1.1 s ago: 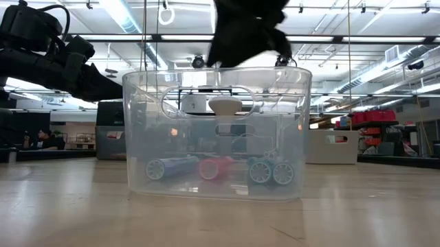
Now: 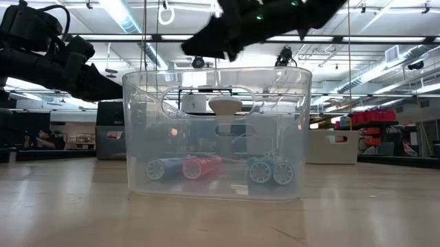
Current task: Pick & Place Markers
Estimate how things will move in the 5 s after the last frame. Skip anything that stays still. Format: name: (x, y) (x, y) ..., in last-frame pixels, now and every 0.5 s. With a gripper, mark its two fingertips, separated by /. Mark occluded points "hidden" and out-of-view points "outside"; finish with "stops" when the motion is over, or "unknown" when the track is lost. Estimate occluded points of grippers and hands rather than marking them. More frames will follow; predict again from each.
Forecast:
red marker: (202, 167) (215, 167) (210, 167) (212, 167) stops
robot's left gripper: (126, 96)/(127, 92) (126, 96)/(127, 92) (126, 96)/(127, 92) (126, 96)/(127, 92) (126, 96)/(127, 92) (126, 96)/(127, 92) (126, 96)/(127, 92) (126, 96)/(127, 92) (126, 96)/(127, 92) (124, 75)/(124, 69) (124, 70)/(124, 63)
robot's right gripper: (178, 45)/(181, 48) (248, 49)/(249, 53) (296, 59)/(297, 61) (317, 68)/(318, 70) (327, 78)/(328, 80) (333, 78)/(334, 80) stops

